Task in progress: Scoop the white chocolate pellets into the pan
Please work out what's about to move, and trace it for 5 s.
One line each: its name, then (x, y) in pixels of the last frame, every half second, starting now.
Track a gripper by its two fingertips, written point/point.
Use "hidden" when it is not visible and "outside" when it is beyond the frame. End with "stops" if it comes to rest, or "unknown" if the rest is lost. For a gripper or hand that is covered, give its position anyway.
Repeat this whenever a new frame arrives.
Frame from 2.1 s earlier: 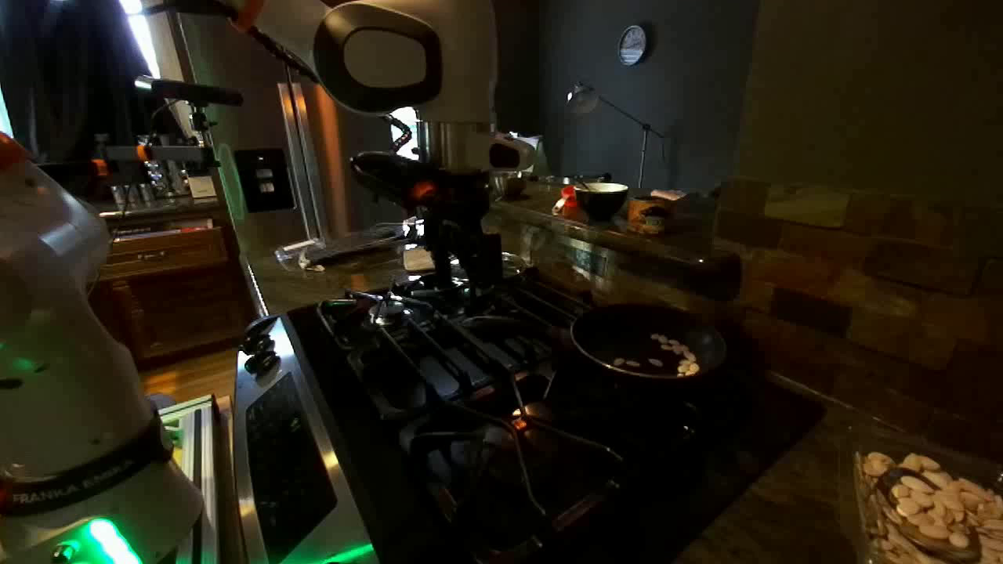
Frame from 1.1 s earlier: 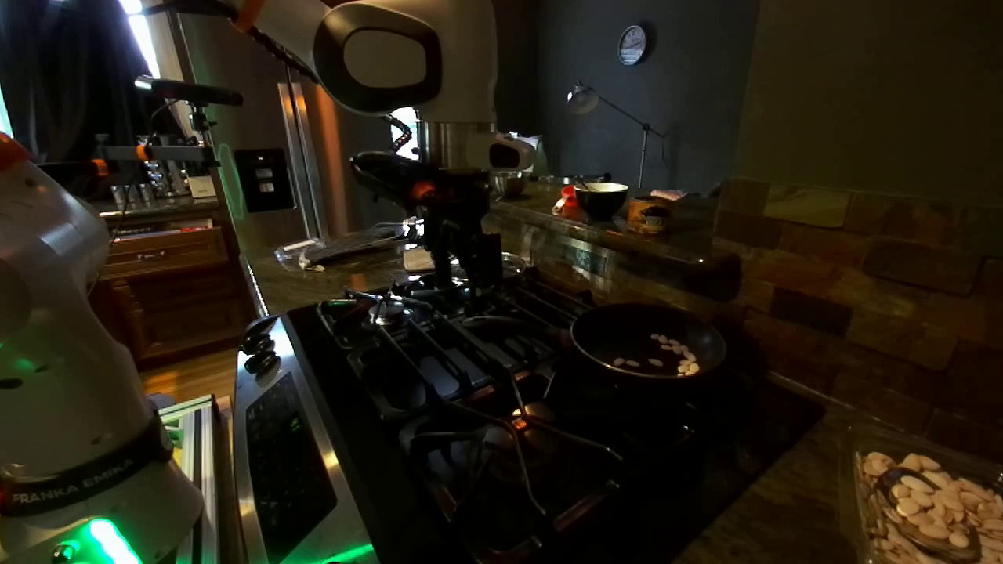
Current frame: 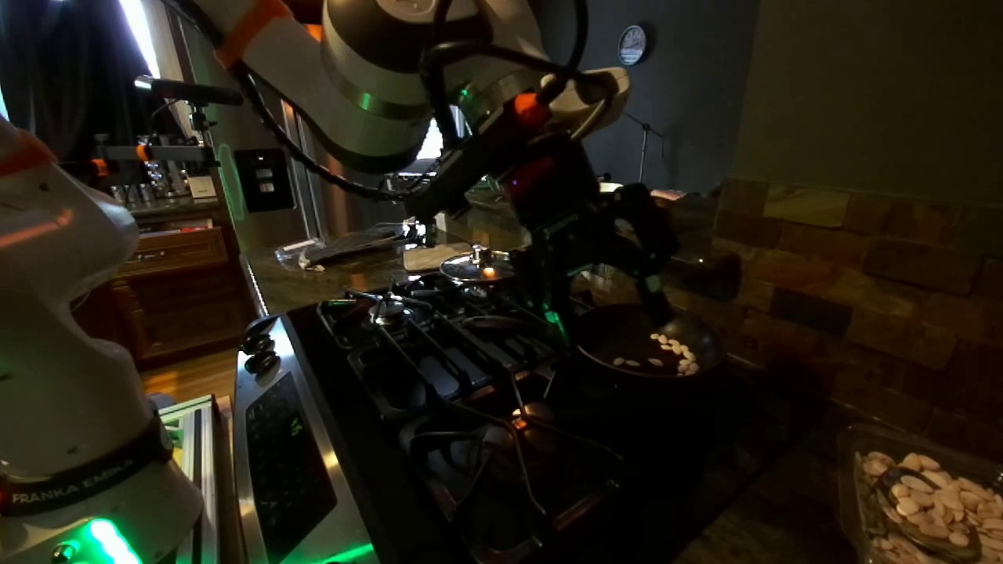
metal ladle: (950, 522) (950, 522) (950, 522) (950, 522) (950, 522) (950, 522) hidden hidden hidden (971, 451) (962, 429)
gripper: (664, 323)/(582, 344) (735, 316)/(638, 353) (907, 366)/(768, 441) (990, 452)/(847, 534) outside/(899, 516) outside outside outside outside outside outside

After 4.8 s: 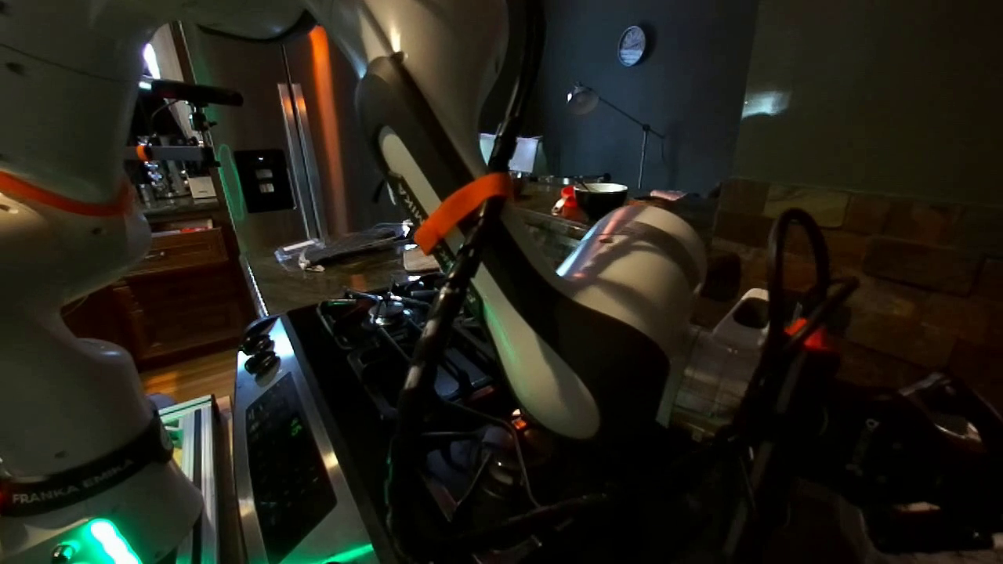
metal ladle: (967, 437) (954, 418) (942, 398) (853, 319) (776, 255) (779, 284) (771, 310) (752, 325) (742, 325) (727, 287) (724, 251)
gripper: outside outside (980, 404)/(978, 409) (850, 268)/(849, 273) (793, 243)/(793, 247) (798, 262)/(797, 266) (779, 307)/(778, 311) (765, 325)/(765, 329) (747, 334)/(747, 337) (739, 279)/(738, 283) (725, 214)/(726, 216)

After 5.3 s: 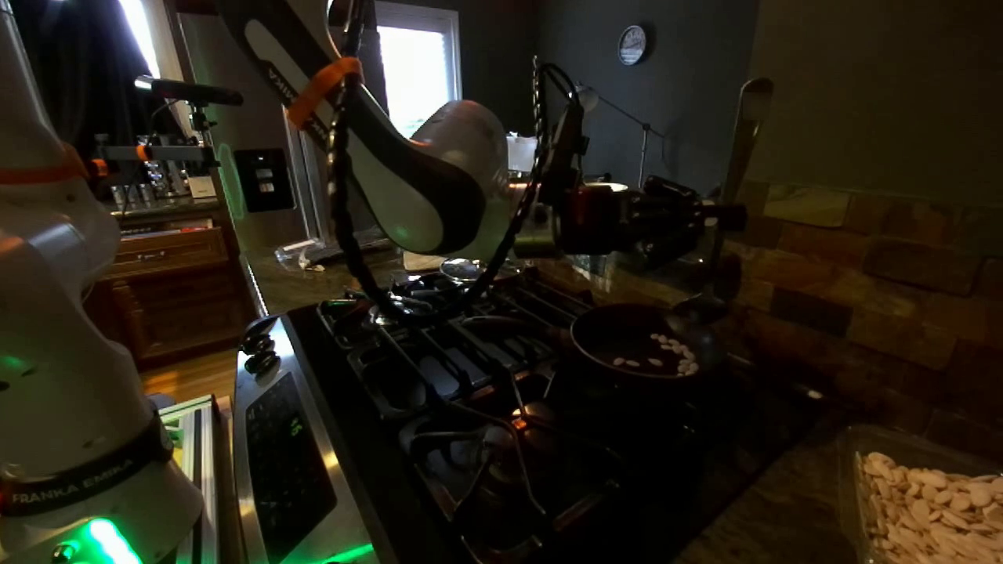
metal ladle: (722, 232) (738, 205) (791, 184) (872, 253) (949, 403) (988, 481) (983, 478) (965, 466) (944, 459) (924, 450) (916, 441)
clear plastic container of white chocolate pellets: (936, 504) (936, 504) (936, 504) (936, 504) (936, 504) (936, 504) (936, 504) (937, 497) (925, 478) (908, 461) (902, 456)
black frying pan: (643, 346) (643, 346) (643, 346) (643, 346) (643, 346) (641, 346) (637, 346) (627, 345) (614, 343) (605, 341) (603, 340)
gripper: (740, 214)/(741, 217) (745, 209)/(746, 212) (829, 171)/(829, 175) (923, 283)/(921, 289) outside outside outside outside (971, 466)/(969, 471) (939, 451)/(937, 455) (935, 452)/(933, 456)

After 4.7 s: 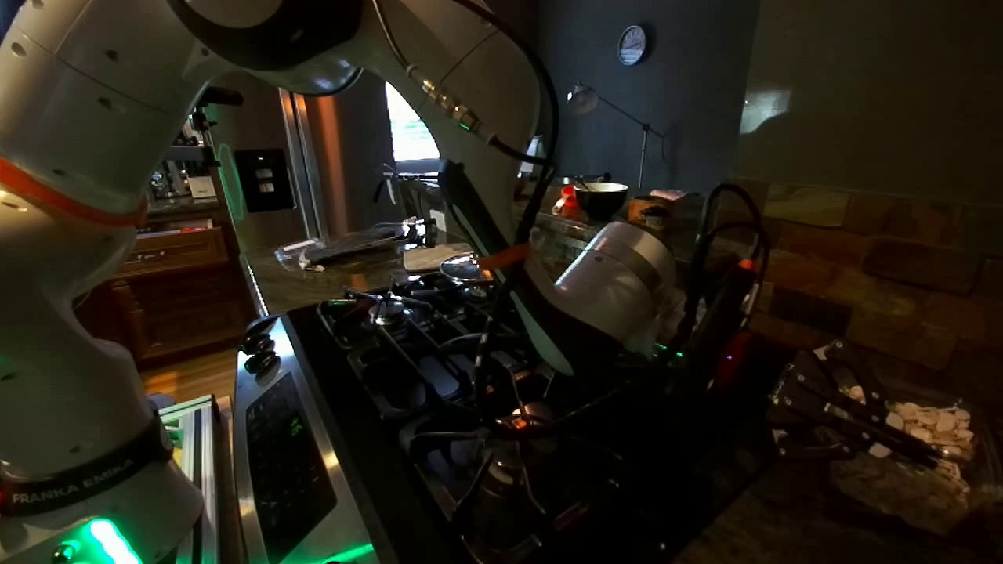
metal ladle: (918, 447) (916, 439) (925, 442) (874, 401) (822, 361) (790, 335) (780, 334) (720, 322) (664, 304) (628, 280) (619, 237)
gripper: (937, 452)/(935, 456) (937, 450)/(934, 454) (947, 458)/(945, 462) (930, 434)/(928, 438) (866, 369)/(864, 373) (822, 340)/(820, 345) (812, 340)/(810, 345) (748, 323)/(747, 328) (685, 301)/(684, 304) (645, 290)/(644, 294) (639, 253)/(639, 257)

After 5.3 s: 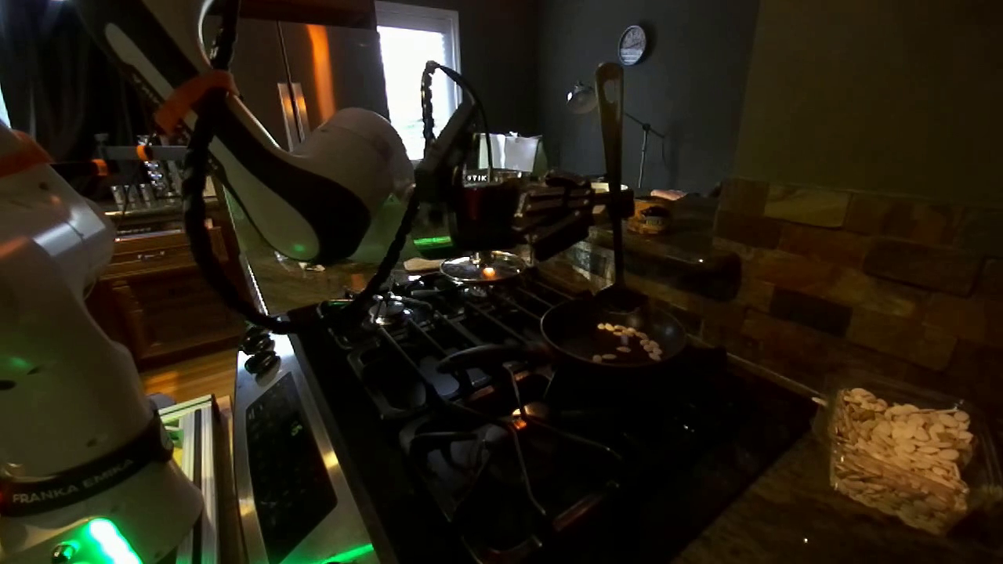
metal ladle: (614, 207) (611, 186) (677, 160) (738, 200) (798, 251) (940, 346) (953, 403) (966, 441) (968, 446) (961, 445) (952, 436)
gripper: (633, 201)/(633, 203) (623, 167)/(623, 168) (686, 125)/(685, 127) (815, 256)/(814, 260) (833, 270)/(832, 275) (978, 359)/(976, 364) (955, 403)/(953, 407) (979, 440)/(976, 444) (984, 446)/(982, 450) outside outside

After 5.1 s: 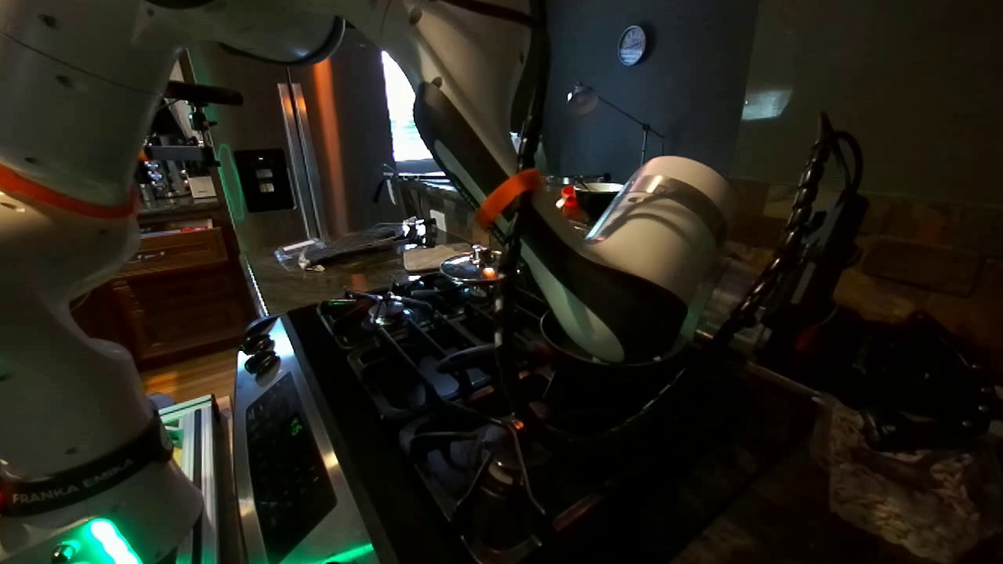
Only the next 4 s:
metal ladle: (951, 434) (963, 455) (967, 451) (966, 437) (961, 454) (961, 485) (962, 503) (962, 510) (953, 517)
clear plastic container of white chocolate pellets: (906, 468) (918, 490) stops
gripper: outside outside outside outside (988, 452)/(986, 457) (1000, 472)/(986, 505) (998, 539)/(991, 551) (989, 524)/outside (959, 481)/outside

